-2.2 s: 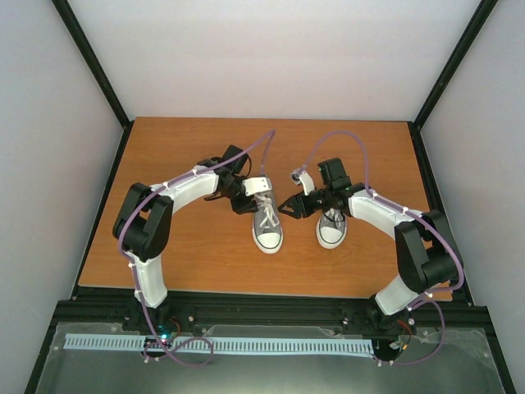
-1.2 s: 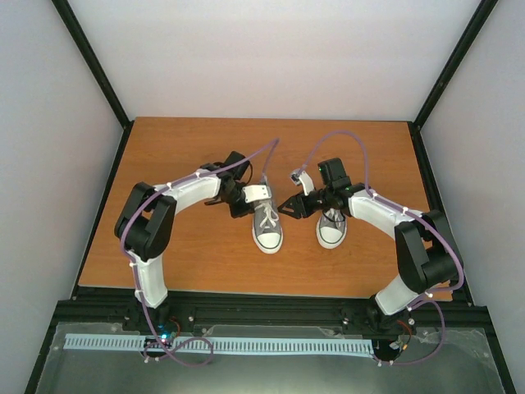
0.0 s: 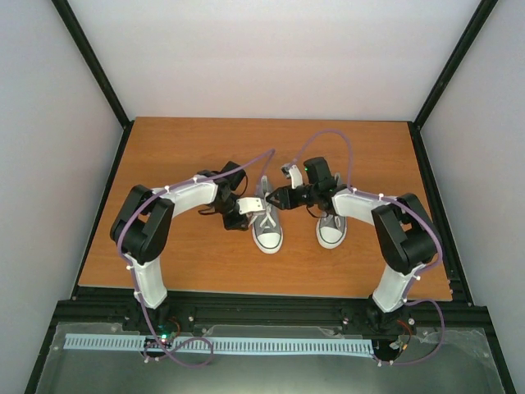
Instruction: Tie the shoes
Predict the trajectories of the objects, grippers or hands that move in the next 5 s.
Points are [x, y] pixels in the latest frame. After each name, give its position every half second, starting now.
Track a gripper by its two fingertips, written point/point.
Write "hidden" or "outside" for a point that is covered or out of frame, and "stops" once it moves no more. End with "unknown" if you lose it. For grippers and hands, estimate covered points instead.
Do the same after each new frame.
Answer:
robot's left gripper: [244, 223]/[246, 229] [234, 199]/[239, 214] [243, 200]/[246, 216] [249, 198]/[249, 198] [255, 186]/[255, 186] [253, 187]/[254, 187] [250, 192]/[250, 192] [243, 201]/[243, 202] [242, 204]/[242, 204] [234, 191]/[240, 205] [248, 203]/[252, 214]
robot's right gripper: [267, 199]/[275, 197] [263, 192]/[272, 189] [264, 195]/[269, 193] [267, 198]/[267, 198] [270, 218]/[271, 218] [273, 224]/[274, 224] [277, 219]/[278, 219] [287, 211]/[288, 211] [287, 213]/[288, 212] [285, 204]/[291, 203] [285, 193]/[293, 191]

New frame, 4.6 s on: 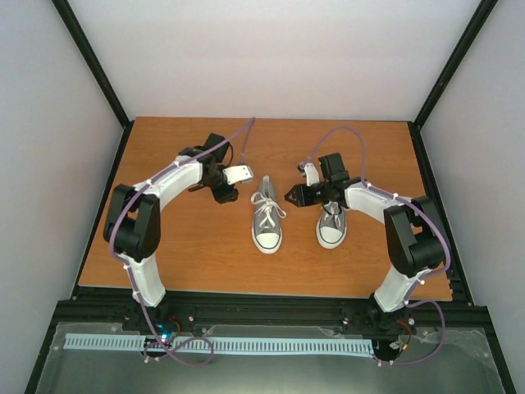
robot's left gripper: [231, 188]/[236, 200] [250, 209]/[253, 217] [256, 212]/[256, 213] [247, 225]/[247, 225] [243, 221]/[246, 229] [259, 218]/[260, 221] [259, 216]/[261, 220] [258, 211]/[260, 216] [258, 215]/[259, 216] [262, 225]/[262, 226] [262, 231]/[263, 231]
robot's right gripper: [286, 198]/[293, 197] [285, 193]/[293, 192] [286, 195]/[294, 194] [286, 193]/[294, 192] [287, 192]/[294, 191] [283, 195]/[290, 194] [283, 196]/[291, 195] [283, 196]/[291, 195] [283, 197]/[290, 196] [278, 194]/[288, 193] [265, 188]/[275, 189]

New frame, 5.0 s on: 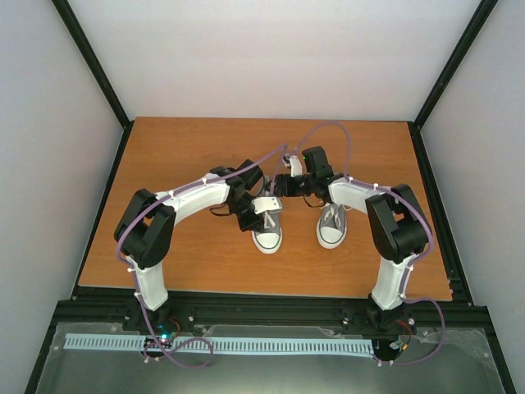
robot's left gripper: [263, 231]/[263, 231] [258, 217]/[262, 227] [262, 195]/[266, 203] [269, 194]/[271, 198] [268, 199]/[271, 206] [266, 206]/[267, 208] [266, 209]/[266, 209] [266, 209]/[266, 209] [266, 209]/[266, 210] [266, 209]/[266, 210] [262, 204]/[267, 218]
robot's right gripper: [265, 188]/[275, 188] [264, 189]/[270, 189] [267, 189]/[268, 189] [269, 191]/[269, 191] [271, 195]/[272, 195] [271, 190]/[272, 190] [273, 189]/[274, 189] [277, 192]/[278, 192] [280, 193]/[280, 193] [283, 196]/[283, 196] [283, 200]/[283, 200]

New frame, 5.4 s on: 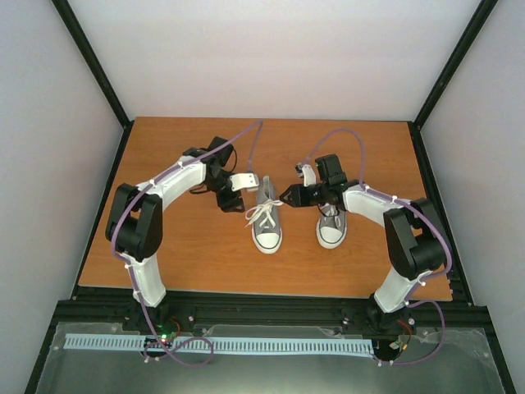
robot's left gripper: [241, 196]/[245, 212] [245, 214]/[246, 219] [248, 205]/[248, 205] [252, 193]/[252, 194] [252, 196]/[253, 197] [250, 193]/[253, 205] [257, 189]/[256, 207] [258, 198]/[258, 199] [258, 200]/[258, 200] [259, 196]/[259, 196] [261, 197]/[261, 197]
robot's right gripper: [281, 198]/[288, 198] [273, 196]/[283, 192] [262, 221]/[266, 210] [258, 211]/[261, 200] [258, 205]/[260, 198] [265, 204]/[265, 201] [265, 204]/[266, 201] [266, 204]/[267, 202] [272, 204]/[274, 201] [274, 205]/[276, 201] [277, 195]/[288, 182]

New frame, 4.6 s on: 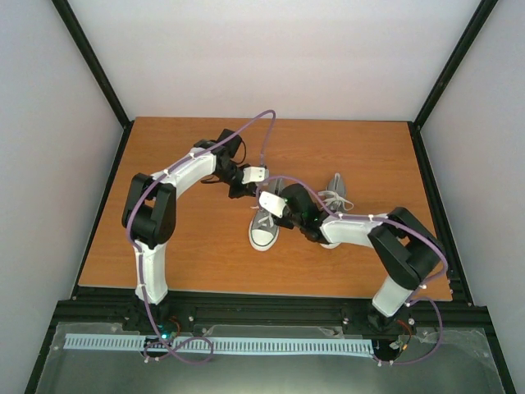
robot's left gripper: [259, 196]/[259, 196] [261, 197]/[261, 197] [260, 200]/[260, 200] [259, 201]/[259, 202] [255, 207]/[255, 207] [254, 206]/[254, 206] [262, 192]/[262, 192] [264, 188]/[264, 188] [263, 187]/[264, 187] [259, 195]/[259, 195] [257, 202]/[257, 202]
robot's right gripper: [273, 206]/[276, 198] [287, 193]/[300, 183] [282, 186]/[298, 190] [279, 191]/[290, 195] [283, 189]/[283, 190] [281, 191]/[282, 191] [280, 203]/[280, 203] [279, 213]/[280, 214] [281, 217]/[282, 217] [282, 211]/[283, 211] [285, 211]/[286, 211]

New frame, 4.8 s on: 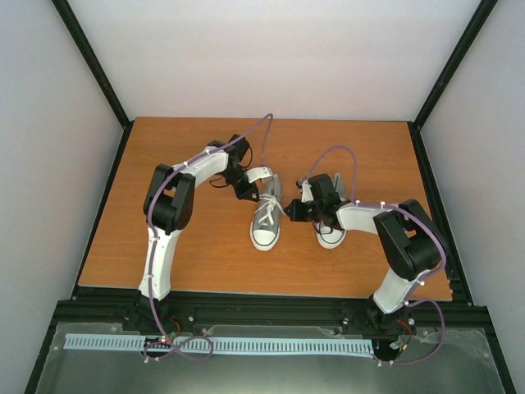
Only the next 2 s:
robot's left gripper: [257, 200]/[257, 200] [256, 206]/[256, 206] [250, 191]/[255, 203] [219, 161]/[233, 178] [158, 179]/[184, 182]
robot's right gripper: [285, 211]/[286, 211] [284, 205]/[284, 205] [290, 196]/[303, 196] [341, 163]/[367, 171] [382, 182]/[409, 196]

